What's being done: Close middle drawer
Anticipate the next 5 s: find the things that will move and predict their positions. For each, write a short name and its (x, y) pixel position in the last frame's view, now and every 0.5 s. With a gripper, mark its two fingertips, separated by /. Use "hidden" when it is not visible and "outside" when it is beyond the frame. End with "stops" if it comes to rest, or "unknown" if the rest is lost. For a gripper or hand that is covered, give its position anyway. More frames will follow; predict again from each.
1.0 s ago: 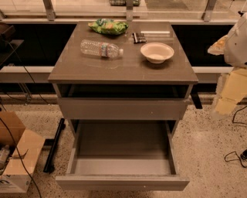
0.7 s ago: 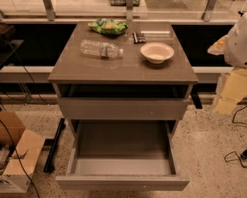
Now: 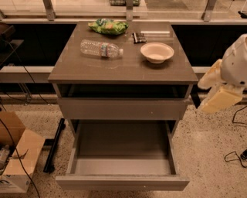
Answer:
gray drawer: (123, 157) (123, 157) (123, 157) (123, 157) (123, 157) (123, 157) (123, 157) (123, 152) (123, 150) (123, 149) (123, 144)
robot gripper: (199, 85)/(201, 109) (182, 123)/(184, 126) (174, 140)/(176, 143) (168, 150)/(169, 153) (164, 169)/(166, 172) (164, 181)/(165, 184) (164, 192)/(165, 196) (160, 190)/(162, 193) (158, 189)/(160, 193) (157, 185)/(159, 188) (152, 176)/(154, 179)

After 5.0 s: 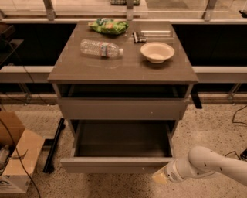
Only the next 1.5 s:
gray drawer: (123, 144) (123, 140) (123, 134) (123, 132)
robot gripper: (152, 176)/(154, 179) (150, 166)/(151, 169) (149, 163)/(151, 166) (147, 154)/(148, 158)

